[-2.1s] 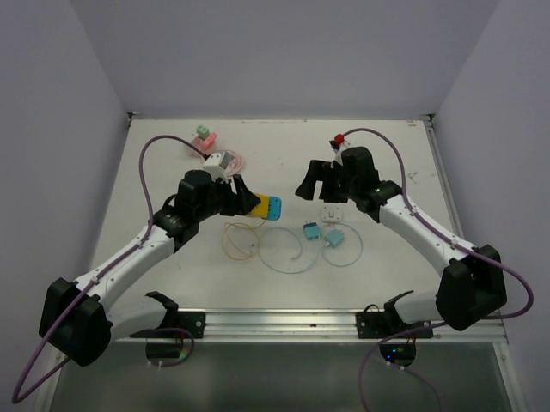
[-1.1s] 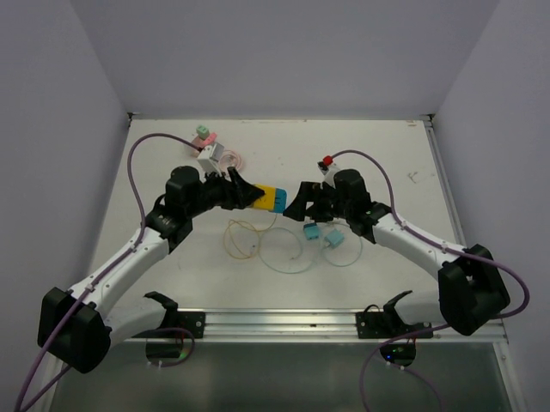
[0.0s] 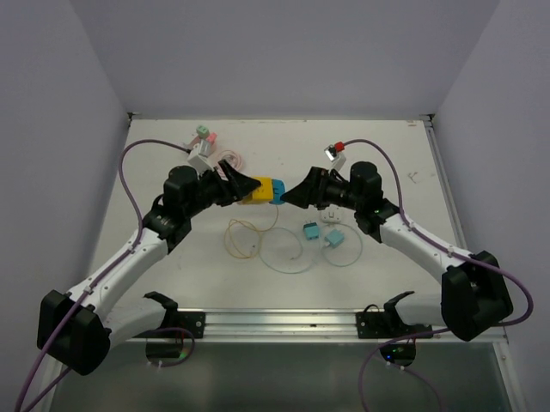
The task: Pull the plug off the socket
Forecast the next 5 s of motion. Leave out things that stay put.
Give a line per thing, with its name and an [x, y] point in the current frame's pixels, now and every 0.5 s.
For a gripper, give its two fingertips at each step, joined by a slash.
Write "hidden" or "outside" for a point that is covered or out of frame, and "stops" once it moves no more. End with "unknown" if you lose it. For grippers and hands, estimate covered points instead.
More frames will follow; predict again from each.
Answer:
yellow cube socket: [262, 190] [263, 187] [263, 187] [260, 187] [258, 193] [249, 192] [240, 188] [238, 194] [240, 196] [246, 196] [250, 197]
bright blue plug adapter: [278, 191] [281, 187] [283, 188] [281, 185] [279, 189] [300, 194] [325, 199] [328, 214] stops
small yellow charger plug: [248, 199] [248, 198] [250, 198] [249, 198] [249, 203] [240, 202] [229, 199] [224, 204] [226, 206] [231, 207] [235, 209]
robot's left gripper: [246, 186]/[258, 182] [248, 182]/[258, 176] [249, 184]/[258, 179] [248, 184]/[255, 179] [246, 188]/[252, 185] [232, 188]/[236, 185] [226, 185]/[235, 181] [222, 192]/[234, 188] [222, 195]/[234, 190] [227, 195]/[240, 189] [237, 196]/[252, 189]
robot's right gripper: [281, 197]/[294, 197] [278, 190]/[288, 196] [278, 183]/[283, 188] [278, 185]/[280, 187] [279, 187]/[280, 188] [299, 183]/[299, 185] [325, 199]/[328, 200] [326, 211]/[330, 214] [326, 199]/[347, 208] [274, 200]/[295, 200] [249, 207]/[270, 203]

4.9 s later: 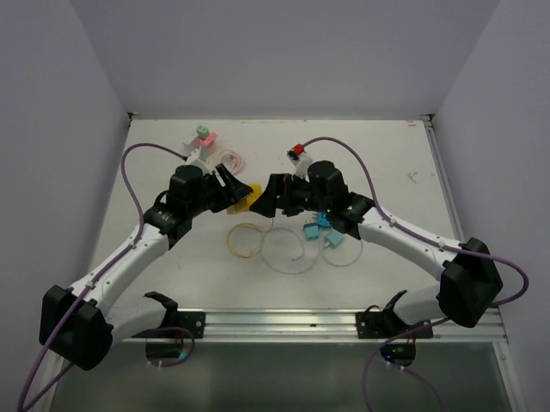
yellow cube socket: [250, 197] [251, 197] [254, 199] [263, 206] [281, 197] [282, 189] [281, 190] [284, 193] [289, 196] [315, 176] [341, 172]
small yellow charger plug: [235, 209] [236, 209] [240, 212] [251, 219] [268, 209] [268, 202] [268, 205] [271, 209] [276, 211] [267, 226] [265, 237]
robot's left gripper: [236, 196]/[250, 189] [239, 197]/[254, 189] [238, 197]/[253, 189] [231, 193]/[252, 185] [229, 182]/[251, 185] [245, 192]/[264, 210] [260, 203]/[273, 217] [270, 210]/[275, 217] [272, 210]/[278, 217] [258, 235]/[264, 241] [259, 238]/[265, 243]
robot's right gripper: [251, 207]/[272, 203] [246, 205]/[265, 202] [247, 202]/[261, 201] [255, 210]/[269, 208] [284, 198]/[298, 200] [284, 192]/[295, 194] [284, 192]/[293, 194] [284, 193]/[293, 194] [293, 193]/[301, 197] [326, 168]/[334, 174] [339, 170]/[352, 177]

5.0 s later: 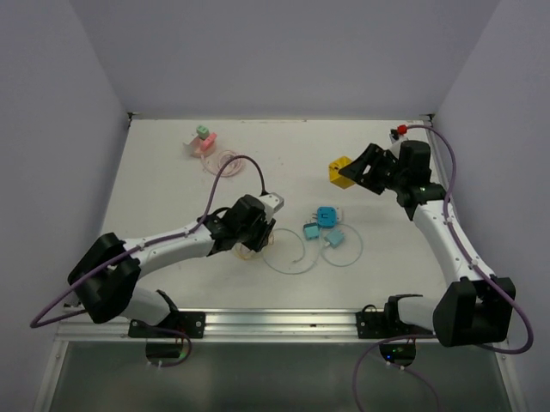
yellow cube socket: [343, 173] [360, 183] [368, 193] [379, 181] [378, 178] stops
small yellow charger plug: [266, 238] hidden [279, 239] stops
round pink socket: [201, 147] [201, 147] [201, 147] [201, 147] [201, 147] [201, 147] [201, 147] hidden hidden hidden [204, 179]
coiled pink cable: [227, 163] [227, 163] hidden [227, 163] [227, 163] [227, 163] [227, 163] [227, 163] [227, 163] [226, 168] [221, 201]
robot's left gripper: [260, 237]/[266, 241] [263, 230]/[275, 237] [255, 200]/[281, 208] [190, 193]/[219, 191] [178, 194]/[208, 192] [178, 194]/[207, 192] [178, 194]/[207, 192] [187, 188]/[214, 183] [204, 166]/[222, 161] [215, 169]/[221, 168] [209, 203]/[212, 203]
robot's right gripper: [341, 171]/[354, 179] [356, 181]/[372, 188] [361, 190]/[378, 197] [372, 176]/[390, 183] [373, 168]/[389, 174] [366, 167]/[392, 177] [366, 139]/[394, 151] [347, 181]/[372, 188] [334, 205]/[357, 209] [332, 206]/[355, 210] [329, 207]/[352, 211]

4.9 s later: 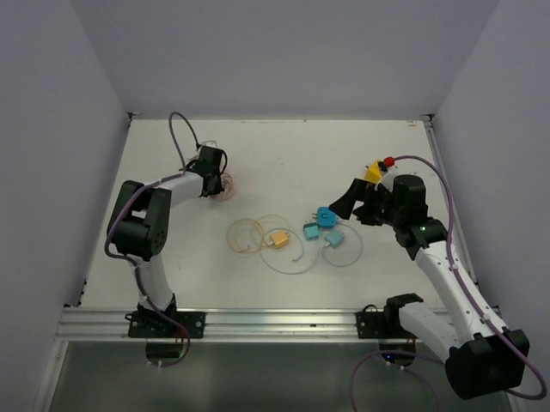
round pink socket: [203, 167] [209, 211] [208, 212] [207, 212] [206, 212] [213, 210] [241, 217] [243, 223] [245, 228] stops
small green plug: hidden hidden hidden [210, 202] [210, 202] [217, 199] [245, 209] [247, 216] [249, 222] stops
bright pink plug: hidden hidden hidden [210, 214] [210, 214] [215, 213] [239, 223] [238, 228] [238, 233] stops
coiled pink cable: [221, 187] [220, 237] [219, 240] [218, 243] [218, 244] [218, 244] [232, 252] [230, 256] [229, 260] stops
thin yellow cable: [254, 234] [256, 235] [256, 235] [256, 235] [256, 235] [256, 235] [257, 238] [257, 242] [259, 247] stops
robot's left gripper: [211, 190]/[213, 189] [207, 239]/[216, 239] [192, 220]/[221, 216] [174, 211]/[201, 201] [178, 211]/[199, 203] [190, 207]/[207, 201] [218, 209]/[234, 208] [219, 210]/[236, 214] [223, 214]/[239, 218] stops
robot's right gripper: [330, 206]/[353, 211] [328, 208]/[350, 211] [327, 208]/[349, 211] [327, 208]/[349, 211] [327, 208]/[349, 212] [310, 218]/[331, 219] [271, 222]/[293, 217] [255, 218]/[273, 205] [244, 221]/[256, 208] [245, 230]/[255, 215] [247, 230]/[253, 220]

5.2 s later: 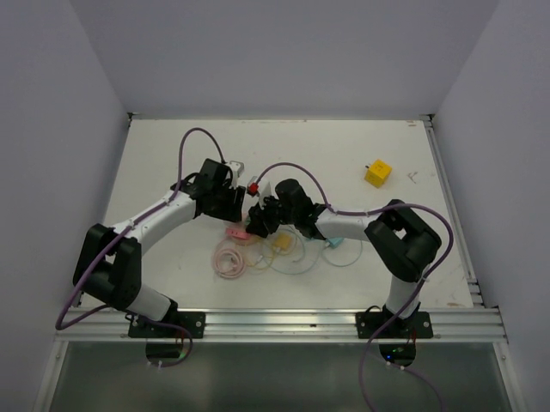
round pink socket: [246, 230] [247, 229] [249, 228] [250, 227] [252, 225] [254, 223] [256, 222] [257, 218] [256, 217] [254, 219] [252, 220]
small green plug: [252, 223] [253, 222] [255, 221] [256, 220] [258, 217] [260, 216] [261, 210] [258, 173] [321, 169] [333, 178] [344, 187]
bright pink plug: [238, 233] [240, 233] [242, 231] [243, 229] [245, 228] [246, 226] [248, 224] [247, 222] [247, 222] [245, 223] [243, 225]
robot's left gripper: [225, 215]/[240, 219] [227, 215]/[243, 219] [230, 215]/[245, 220] [231, 214]/[246, 219] [232, 213]/[248, 217] [235, 211]/[250, 215] [237, 211]/[253, 215] [233, 208]/[249, 210] [231, 207]/[247, 209] stops
robot's right gripper: [247, 229]/[253, 220] [249, 228]/[255, 218] [250, 227]/[256, 217] [250, 225]/[256, 215] [252, 222]/[258, 213] [254, 220]/[260, 210] [253, 215]/[259, 206] [249, 178]/[256, 167] [320, 173]/[331, 169] [347, 191]/[359, 189] [343, 194]/[368, 192]

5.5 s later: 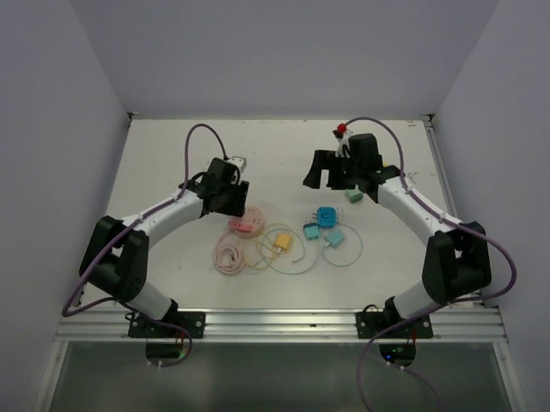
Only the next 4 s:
round pink socket: [250, 221] [253, 215] [255, 213] [253, 208] [251, 208] [260, 209] [277, 211] [275, 207] [274, 208]
white plug adapter: hidden hidden hidden hidden hidden [227, 189] [223, 172] [236, 185] hidden
bright pink plug: [241, 227] [242, 223] [243, 223] [242, 221] [239, 223] [248, 222] [263, 222] [264, 222] [264, 226]
coiled pink cable: [229, 258] [229, 259] [230, 258] [231, 257] [231, 257] [235, 255] [241, 252] [243, 253] [247, 256]
robot's left gripper: [227, 208]/[243, 211] [228, 201]/[244, 205] [230, 199]/[245, 202] [228, 199]/[244, 201] [224, 200]/[240, 203] [216, 187]/[232, 190] [213, 168]/[230, 169] [233, 189]/[248, 190] [268, 184]/[282, 187]
robot's right gripper: [304, 183]/[328, 183] [258, 199]/[276, 201] [251, 206]/[266, 209] [255, 207]/[261, 209] [255, 208]/[261, 210] [271, 209]/[278, 211] [282, 211]/[289, 213] [276, 205]/[281, 204] [277, 211]/[282, 209]

